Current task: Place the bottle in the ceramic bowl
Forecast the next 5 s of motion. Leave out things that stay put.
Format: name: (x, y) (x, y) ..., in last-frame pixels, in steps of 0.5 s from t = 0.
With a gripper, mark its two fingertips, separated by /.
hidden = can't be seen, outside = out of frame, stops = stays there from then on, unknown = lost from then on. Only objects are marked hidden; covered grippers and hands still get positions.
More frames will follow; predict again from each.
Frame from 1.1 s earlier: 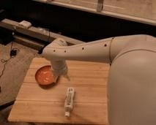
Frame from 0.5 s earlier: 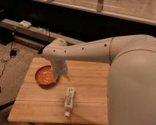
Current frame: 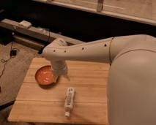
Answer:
clear plastic bottle with white cap: (69, 101) (69, 101) (69, 101) (69, 101) (69, 101) (69, 101) (69, 101) (69, 101) (70, 101) (69, 98) (66, 89)
robot gripper: (55, 82)/(69, 81) (55, 82)/(69, 81) (55, 83)/(69, 81) (57, 86)/(71, 85) (59, 90)/(73, 89) (61, 93)/(75, 92) (63, 95)/(76, 94) (64, 95)/(75, 95) (65, 96)/(75, 96) (64, 92)/(74, 91) (61, 83)/(71, 82)

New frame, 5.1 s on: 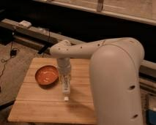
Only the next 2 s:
clear plastic bottle with white cap: (66, 87) (57, 74) hidden hidden hidden
robot gripper: (61, 81)/(70, 80) (50, 70)/(60, 68) (43, 66)/(52, 64) (40, 65)/(50, 64) (40, 65)/(50, 63)

